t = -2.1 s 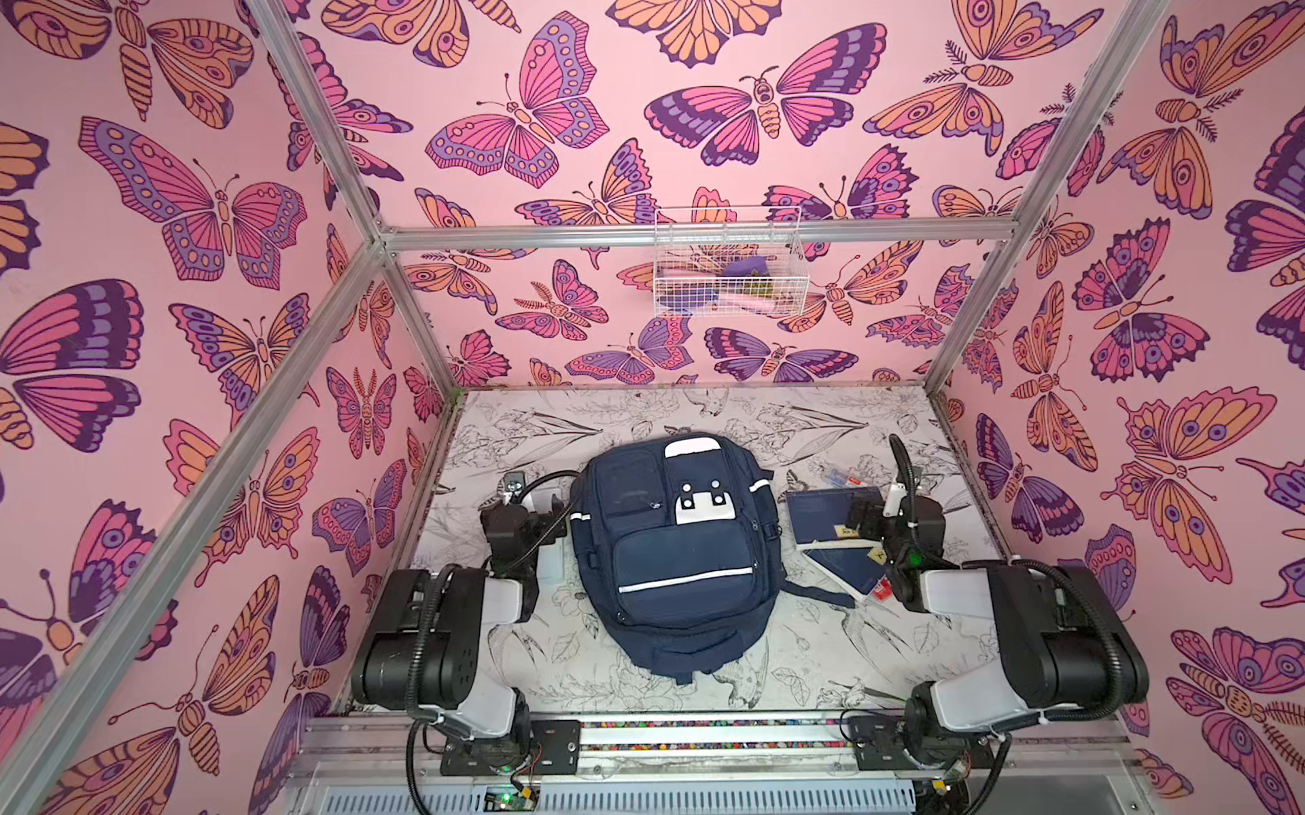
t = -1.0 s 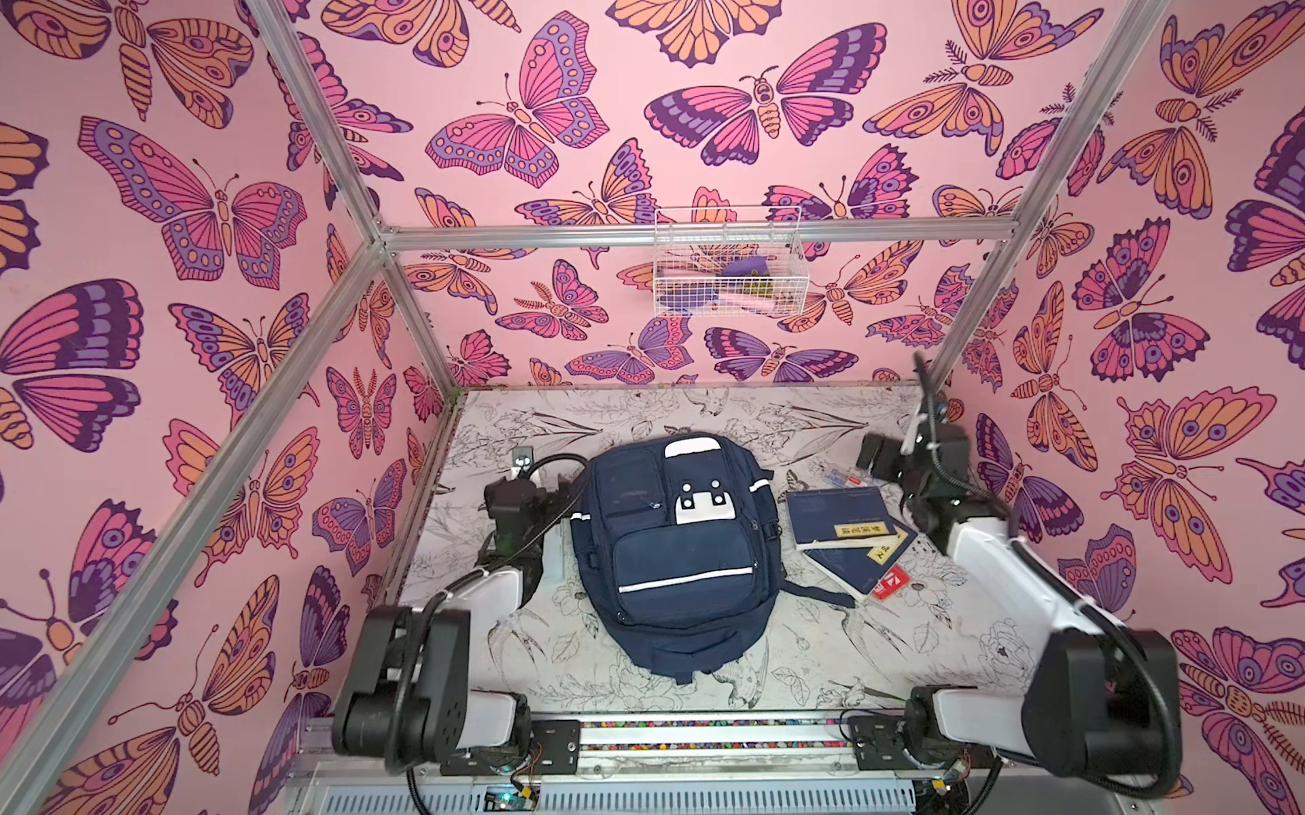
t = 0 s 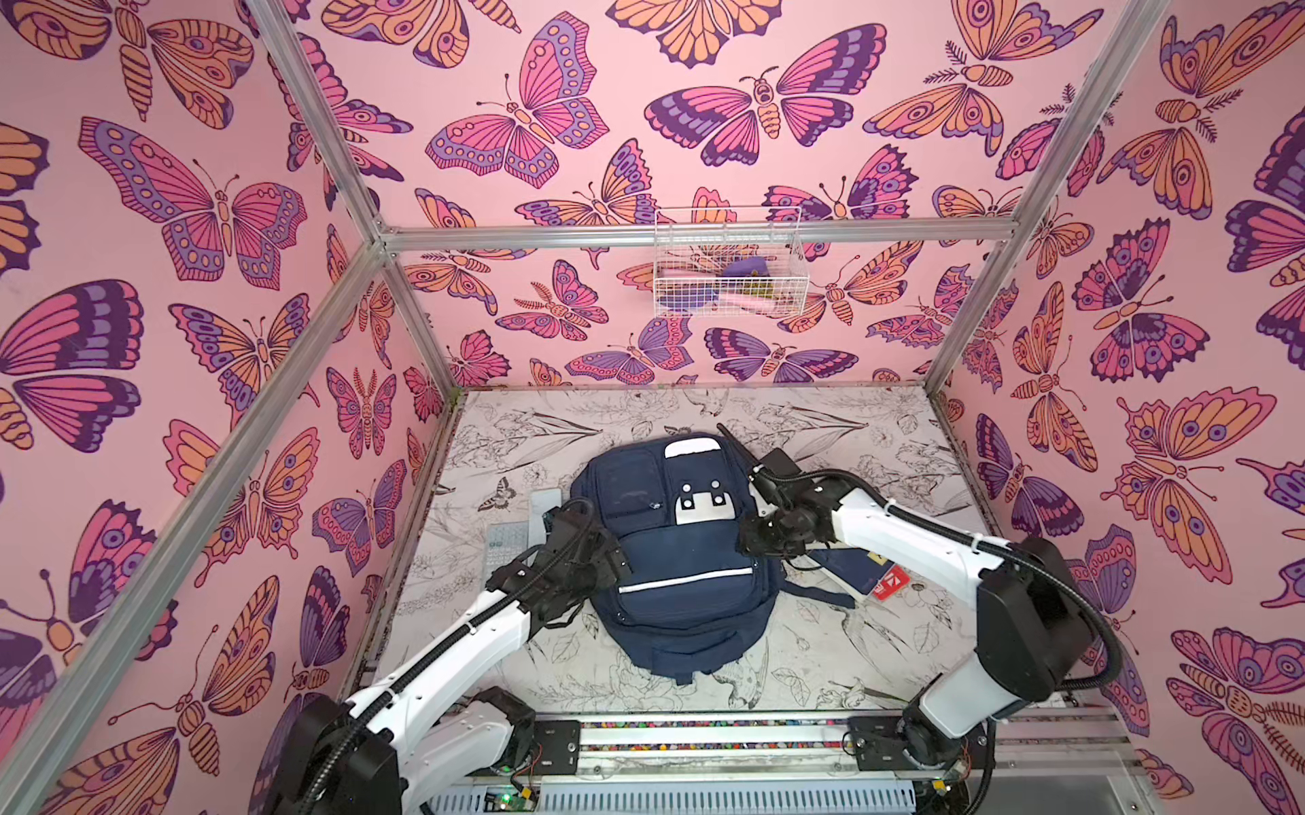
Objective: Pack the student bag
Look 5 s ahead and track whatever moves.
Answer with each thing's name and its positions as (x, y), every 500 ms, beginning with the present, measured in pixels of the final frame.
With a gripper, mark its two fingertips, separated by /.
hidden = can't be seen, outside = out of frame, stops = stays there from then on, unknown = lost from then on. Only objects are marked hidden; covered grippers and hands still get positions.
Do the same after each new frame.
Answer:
navy backpack: (677, 552) (677, 552) (666, 528) (657, 505) (652, 485) (652, 487) (662, 482) (668, 474) (674, 467) stops
robot's left gripper: (579, 582)/(624, 557) (598, 571)/(640, 547) (603, 562)/(644, 538) (630, 528)/(669, 498) (643, 523)/(687, 504) (643, 515)/(681, 488) (651, 511)/(670, 487) (654, 492)/(654, 492) (654, 477)/(655, 475) (659, 464)/(660, 463) (662, 455)/(662, 454)
robot's right gripper: (734, 543)/(757, 545) (733, 575)/(758, 580) (733, 562)/(735, 563) (706, 475)/(708, 477) (699, 469)/(699, 471) (696, 474)/(697, 476) (696, 474)/(697, 477) (697, 478)/(698, 480) (713, 453)/(745, 465) (754, 511)/(771, 514) (735, 517)/(746, 520)

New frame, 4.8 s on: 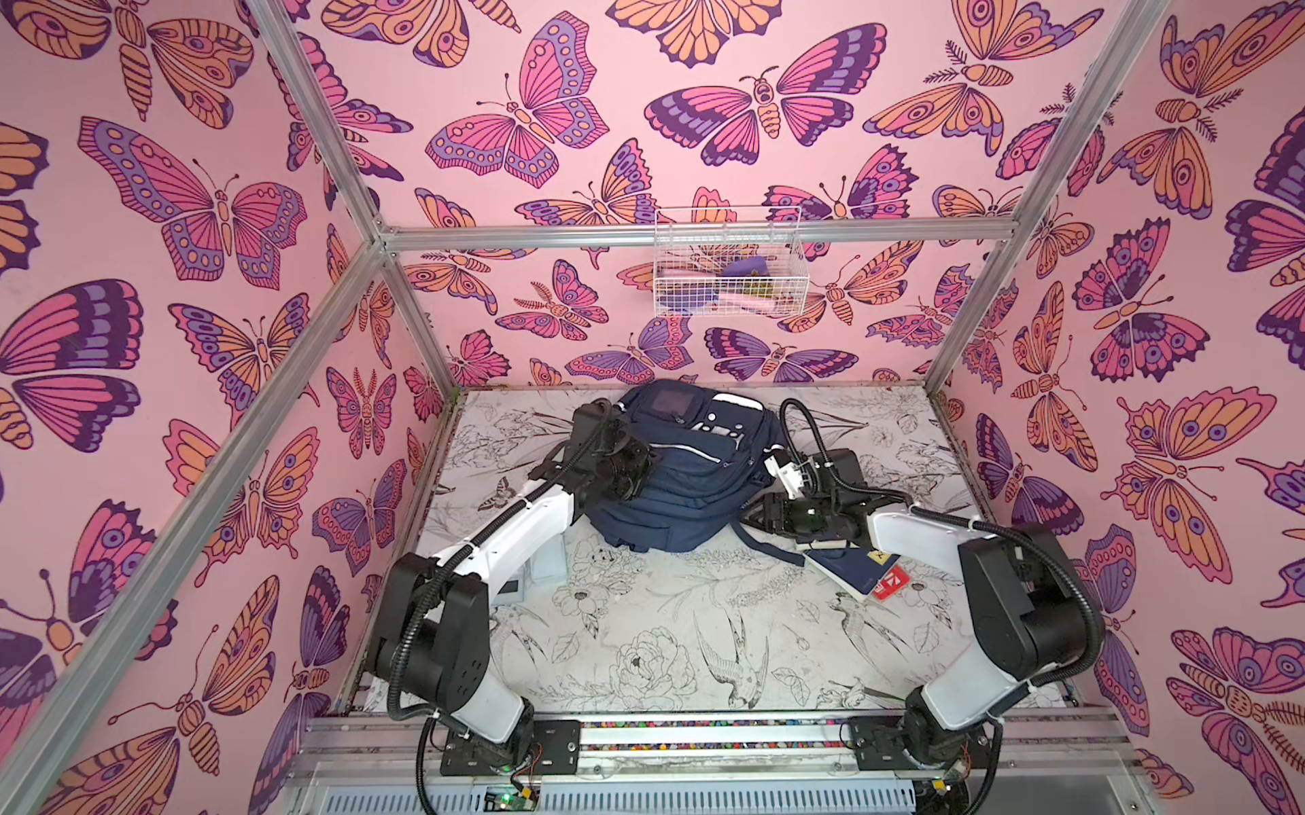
robot's left gripper: (661, 459)/(661, 457) (663, 449)/(664, 448) (663, 449)/(664, 447) (663, 449)/(664, 448) (663, 450)/(664, 449) (662, 452)/(663, 451) (662, 452)/(663, 451) (662, 455)/(662, 454) (661, 462)/(661, 461) (627, 486)/(638, 460) (611, 500)/(627, 475)
robot's right gripper: (736, 515)/(749, 518) (735, 509)/(745, 511) (736, 511)/(739, 512) (738, 514)/(738, 514) (738, 511)/(741, 513) (733, 508)/(738, 510) (733, 511)/(734, 512) (733, 531)/(734, 531) (686, 543)/(687, 542) (688, 549)/(689, 549) (698, 553)/(699, 553)

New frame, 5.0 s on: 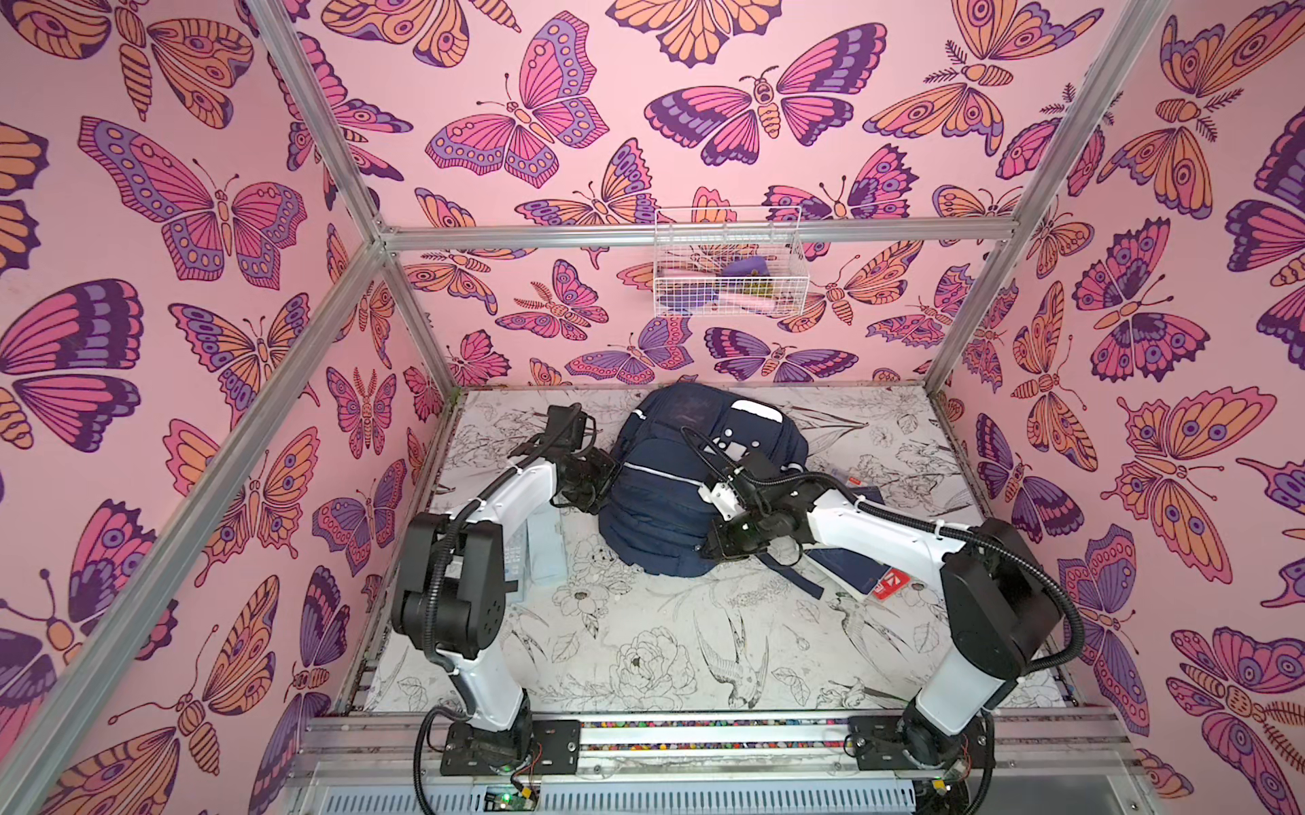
navy backpack: (697, 473) (707, 469) (716, 471) (717, 481) (727, 485) (728, 485) (718, 491) (691, 503) stops
robot's left gripper: (611, 500)/(627, 475) (624, 492)/(632, 479) (635, 497)/(635, 496) (621, 528)/(621, 528) (611, 518)/(623, 495) (642, 508)/(647, 500) (637, 501)/(638, 500) (610, 515)/(611, 514) (616, 521)/(631, 501) (619, 504)/(646, 489) (638, 511)/(664, 500)
robot's right gripper: (698, 553)/(699, 553) (700, 555)/(701, 555) (663, 537)/(664, 537) (637, 519)/(638, 519) (667, 536)/(668, 536) (667, 537)/(668, 537) (631, 525)/(633, 525) (619, 531)/(637, 531) (725, 506)/(766, 505) (883, 531)/(913, 563) (893, 526)/(914, 558)

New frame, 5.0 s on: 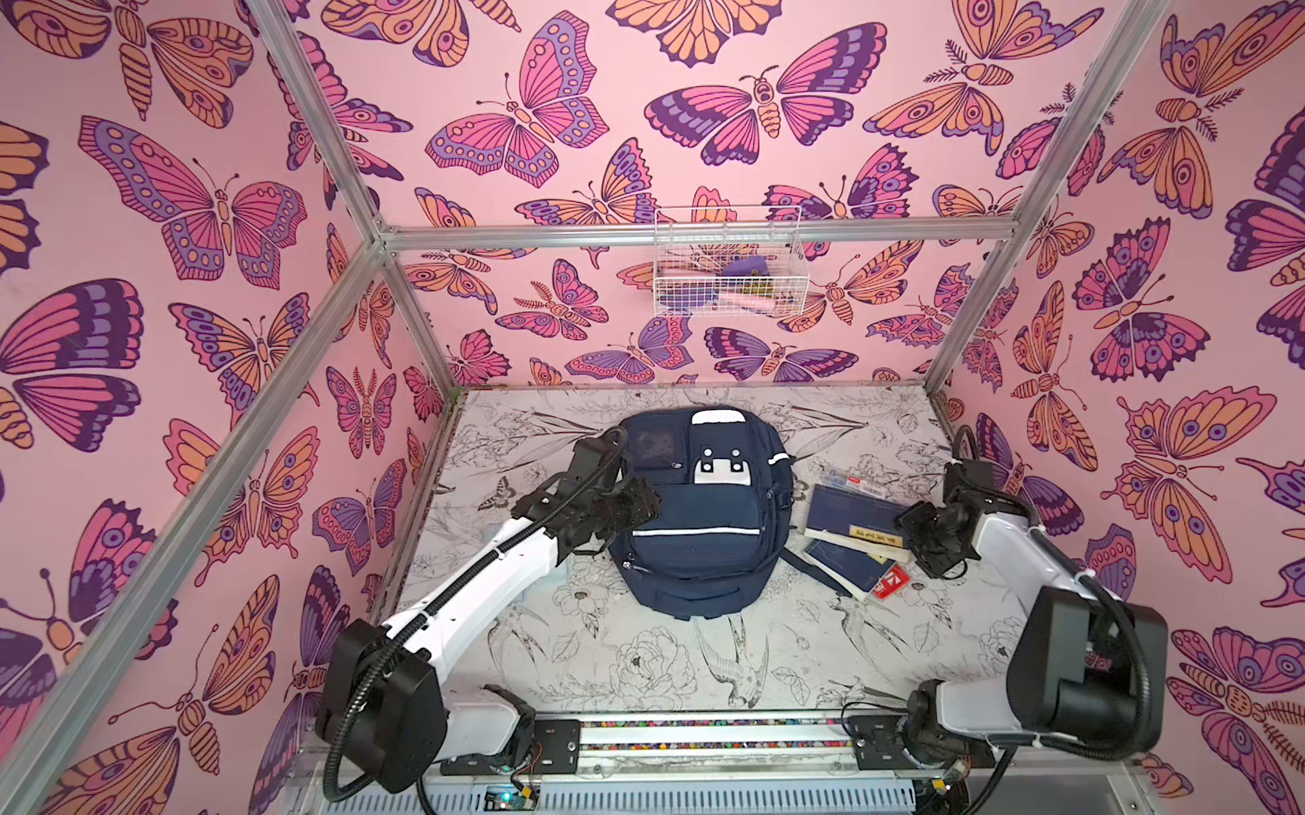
blue book with yellow label: (856, 518) (856, 520) (855, 518) (847, 514) (760, 466) (713, 474) (695, 477) (686, 477) (684, 469) (683, 465) (729, 467)
robot's left gripper: (638, 511)/(663, 500) (645, 515)/(668, 504) (647, 517)/(670, 507) (648, 512)/(676, 500) (644, 445)/(673, 431) (678, 414)/(696, 406) (695, 422)/(697, 420) (690, 421)/(690, 421) (675, 413)/(674, 412) (672, 411)/(671, 410) (672, 423)/(673, 413)
robot's right gripper: (894, 525)/(916, 556) (889, 534)/(904, 561) (898, 542)/(901, 547) (897, 513)/(899, 516) (798, 435)/(801, 435) (762, 440)/(764, 439) (749, 436)/(750, 435) (742, 428)/(753, 424) (707, 448)/(719, 459) (704, 439)/(706, 444) (712, 454)/(713, 454)

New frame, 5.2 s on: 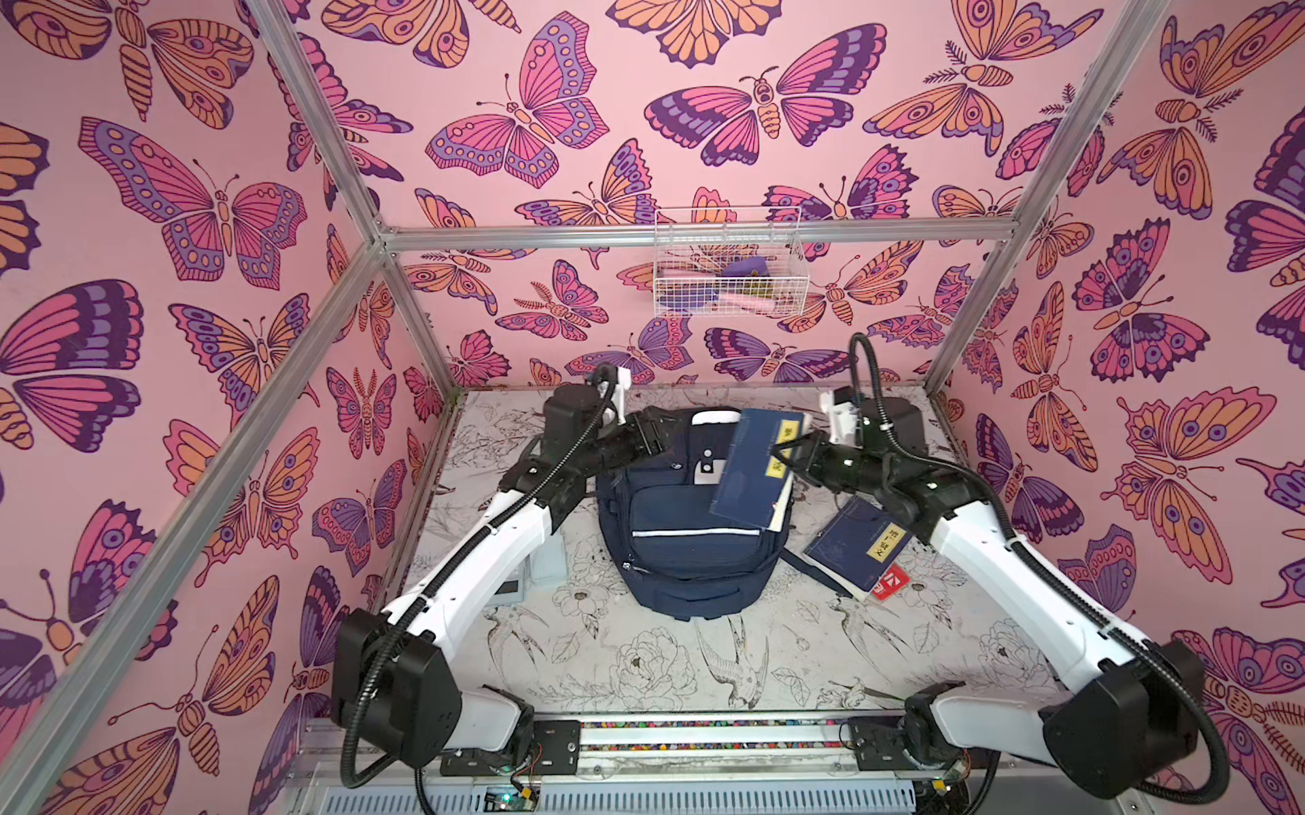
blue book with yellow label: (759, 469) (840, 505) (836, 520) (832, 520) (812, 522) (791, 524) (775, 524) (771, 519) (761, 526) hidden hidden
robot's left gripper: (664, 430)/(685, 420) (693, 531)/(728, 559) (699, 535)/(726, 569) (718, 544)/(719, 545) (726, 483)/(727, 484) (714, 468)/(715, 469) (719, 462)/(721, 462) stops
robot's right gripper: (770, 447)/(772, 449) (856, 498)/(859, 502) (854, 498)/(857, 501) (855, 498)/(857, 501) (854, 485)/(856, 488) (814, 477)/(816, 479) (789, 511)/(790, 514) (791, 505)/(792, 508) (779, 508)/(781, 510) (730, 471)/(731, 473) (709, 474)/(720, 491)

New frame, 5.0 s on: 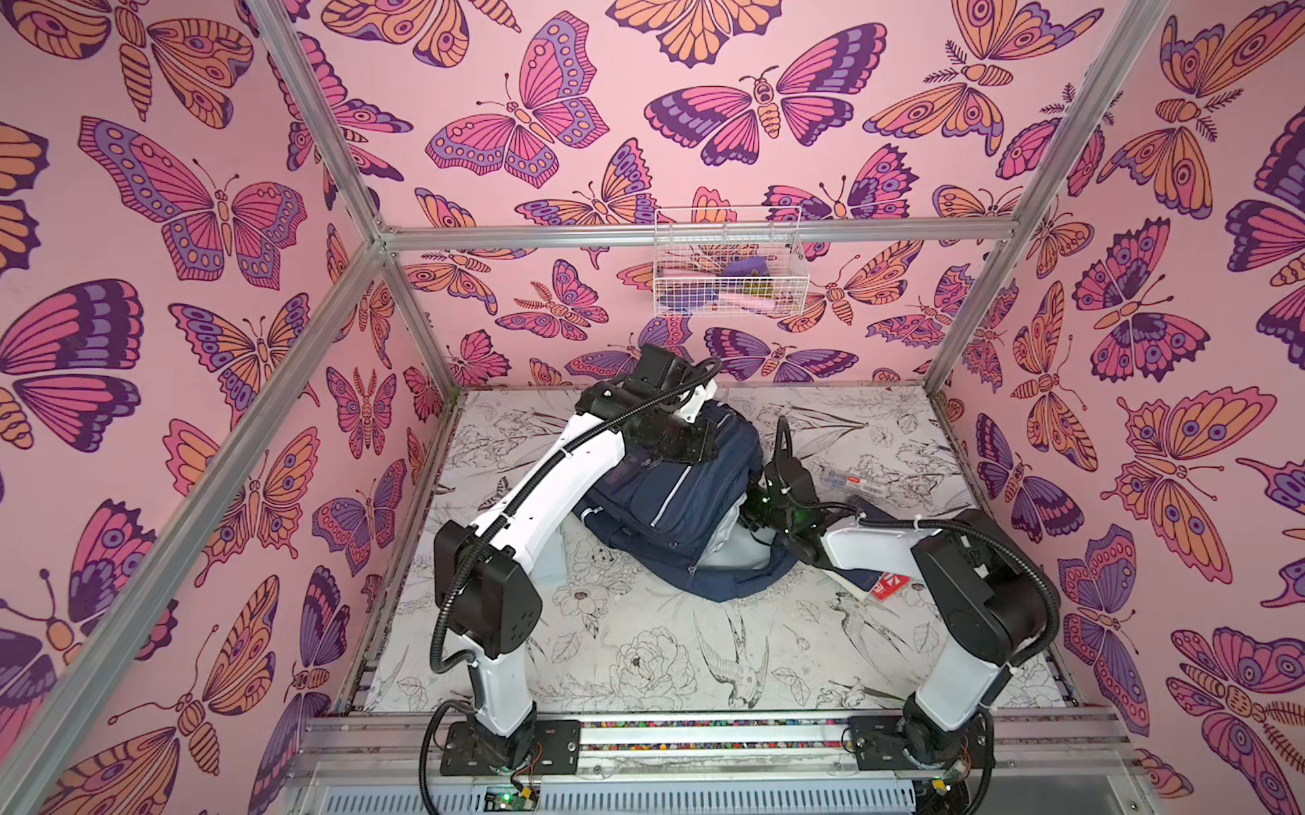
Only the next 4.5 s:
blue book with yellow label: (858, 546) (858, 546) (858, 546) (858, 546) (856, 545) (852, 543) (827, 525) (789, 496) (755, 473) (741, 476)
robot's left gripper: (717, 455)/(718, 455) (713, 474)/(714, 475) (714, 491)/(716, 491) (716, 495)/(718, 496) (717, 495)/(719, 495) (708, 479)/(732, 480) (722, 468)/(747, 465) (731, 463)/(752, 453) (747, 445)/(755, 435) (745, 446)/(745, 444)
robot's right gripper: (709, 474)/(720, 491) (765, 499)/(790, 515) (902, 540)/(928, 569) (895, 542)/(911, 567) (890, 535)/(897, 546) (895, 539)/(896, 540) (891, 517)/(892, 518) (858, 460)/(858, 460) (796, 443)/(796, 443) (781, 438)/(789, 452)

